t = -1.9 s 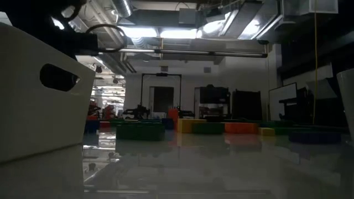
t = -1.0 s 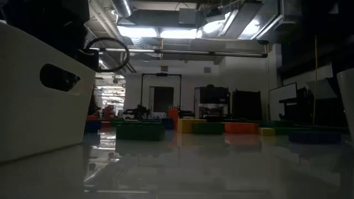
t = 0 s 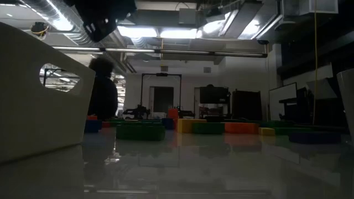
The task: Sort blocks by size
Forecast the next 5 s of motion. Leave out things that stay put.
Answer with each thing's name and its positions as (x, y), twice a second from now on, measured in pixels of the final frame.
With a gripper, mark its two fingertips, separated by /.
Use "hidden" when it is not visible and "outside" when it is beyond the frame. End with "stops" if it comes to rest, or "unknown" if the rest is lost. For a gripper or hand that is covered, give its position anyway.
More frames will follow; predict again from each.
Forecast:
small blue block: (127, 8) (127, 3) hidden hidden (144, 12) (246, 36) hidden hidden hidden hidden hidden
robot's left gripper: (124, 11)/(120, 0) outside outside outside outside (129, 27)/(117, 5) (129, 54)/(122, 41) (104, 85)/(102, 80) (91, 108)/(92, 107) (89, 121)/(91, 123) (93, 128)/(94, 130)
robot's right gripper: outside outside outside outside outside (249, 23)/(233, 32) outside outside outside outside outside

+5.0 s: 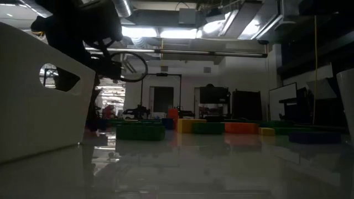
small blue block: (96, 125) (140, 86) (176, 32) (175, 26) (174, 20) (173, 13) (171, 16) (202, 26) (264, 32) (343, 11) hidden
robot's left gripper: (93, 128)/(94, 130) (136, 92)/(138, 89) (174, 43)/(174, 31) (176, 17)/outside (176, 15)/outside (179, 10)/outside (177, 14)/outside (181, 27)/(179, 1) (174, 54)/(174, 37) (172, 90)/(174, 82) (154, 116)/(154, 113)
robot's right gripper: outside (328, 34)/(296, 30) (265, 9)/(252, 9) outside outside outside outside (182, 11)/(176, 12) (294, 25)/(277, 35) outside outside

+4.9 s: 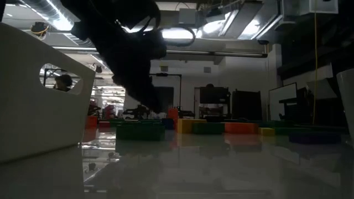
small blue block: hidden hidden hidden hidden hidden (172, 115) (206, 55) (213, 39) (215, 33) (247, 31) (293, 33)
robot's left gripper: (158, 113)/(158, 110) (151, 118)/(151, 115) (150, 118)/(150, 116) (149, 121)/(149, 121) (149, 133)/(149, 135) (174, 118)/(175, 114) (212, 57)/(211, 43) (222, 34)/(220, 18) (224, 30)/(222, 13) (223, 41)/(219, 11) (195, 82)/(186, 61)
robot's right gripper: outside outside outside outside outside (294, 27)/(270, 29) (245, 15)/(229, 13) (234, 21)/(217, 15) (224, 17)/(213, 13) (242, 15)/(231, 16) outside

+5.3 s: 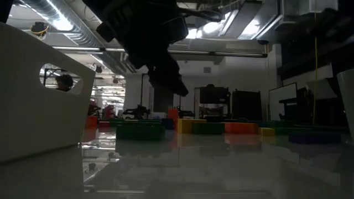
large green block: (141, 132) (141, 132) (141, 132) (141, 132) (142, 132) (144, 128) (151, 93) (111, 40) (39, 23) hidden hidden
robot's left gripper: (183, 94)/(172, 75) (161, 116)/(147, 110) (157, 119)/(142, 120) (149, 124)/(134, 125) (147, 133)/(133, 135) (140, 136)/(132, 136) (163, 101)/(157, 99) (114, 41)/(104, 29) outside outside (27, 79)/(3, 54)
robot's right gripper: outside outside outside outside outside/(316, 51) (304, 49)/(285, 61) (279, 57)/(263, 59) (229, 85)/(220, 82) (218, 117)/(212, 111) (220, 123)/(213, 120) (221, 131)/(216, 131)

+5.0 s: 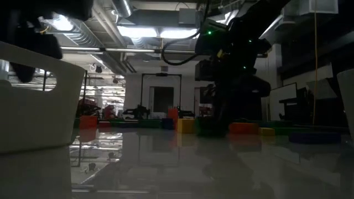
large green block: (211, 127) (201, 101) (145, 21) (81, 20) hidden hidden hidden hidden hidden hidden hidden
green block: (77, 123) (77, 123) (77, 123) (77, 123) (77, 123) (77, 123) (77, 123) (77, 123) (77, 123) (77, 123) (88, 113)
robot's left gripper: (27, 79)/(3, 54) (100, 82)/(99, 67) (91, 62)/(92, 51) (94, 57)/(97, 47) (90, 63)/(94, 56) (76, 72)/(87, 71) (75, 86)/(86, 88) (73, 101)/(84, 104) (75, 111)/(86, 114) (69, 127)/(79, 129) (91, 108)/(97, 108)
robot's right gripper: (221, 131)/(216, 131) (206, 96)/(201, 100) (137, 13)/(134, 20) outside (33, 17)/(41, 27) (46, 10)/(61, 30) (178, 34)/(165, 46) (245, 60)/(226, 68) (272, 57)/(251, 63) (298, 69)/(279, 72) (326, 103)/(302, 106)

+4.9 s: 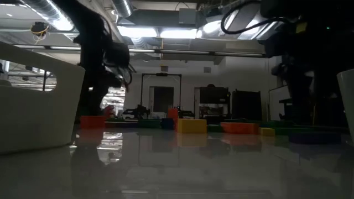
white plastic bin: (34, 101) (34, 101) (34, 101) (34, 101) (34, 101) (40, 101) (48, 100) (52, 100) (56, 100) stops
green block: (86, 119) (97, 74) (63, 33) hidden hidden hidden hidden hidden hidden hidden hidden
long dark blue block: (315, 138) (315, 138) (315, 138) (315, 138) (315, 138) (307, 137) (299, 136) hidden hidden hidden hidden
robot's left gripper: (88, 113)/(94, 114) (95, 78)/(100, 73) (49, 33)/(45, 12) outside outside (55, 95)/(51, 75) (113, 86)/(115, 69) (137, 49)/(137, 25) (123, 36)/(125, 24) (119, 51)/(124, 49) (101, 69)/(109, 68)
robot's right gripper: (323, 104)/(301, 105) (314, 100)/(291, 105) (322, 111)/(296, 116) (320, 111)/(294, 116) (323, 113)/(296, 118) (325, 138)/(307, 137) (317, 134)/(304, 134) (263, 93)/(255, 96) outside outside/(110, 11) (80, 13)/(86, 29)

